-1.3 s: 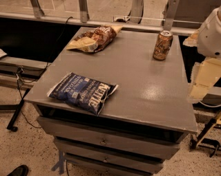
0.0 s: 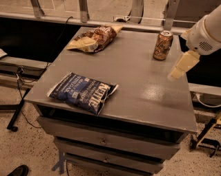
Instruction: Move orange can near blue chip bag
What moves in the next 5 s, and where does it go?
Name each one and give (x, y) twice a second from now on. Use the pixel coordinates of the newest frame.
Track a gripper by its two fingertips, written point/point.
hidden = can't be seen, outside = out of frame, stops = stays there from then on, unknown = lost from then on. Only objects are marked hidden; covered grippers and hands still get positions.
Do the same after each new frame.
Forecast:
orange can: (163, 45) (163, 45) (163, 45) (162, 45) (161, 46) (160, 45) (159, 45) (157, 47) (152, 55) (146, 66) (138, 76)
robot gripper: (171, 79)/(180, 36) (165, 69)/(176, 35) (160, 63)/(170, 34) (156, 57)/(163, 35) (153, 52)/(158, 37) (151, 47)/(154, 38) (149, 47)/(152, 38) (147, 49)/(151, 39) (143, 57)/(146, 47) (137, 68)/(140, 58) (129, 79)/(133, 67)

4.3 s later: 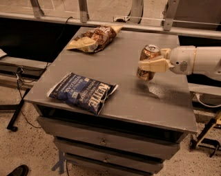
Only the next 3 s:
orange can: (148, 63) (141, 72) (133, 82) (134, 81) (133, 82) (132, 84) (132, 84)
robot gripper: (139, 65)/(143, 54) (132, 75)/(136, 64) (124, 86)/(128, 74) (124, 88)/(129, 74) (124, 97)/(128, 73) (130, 101)/(133, 66) (148, 85)/(150, 52)

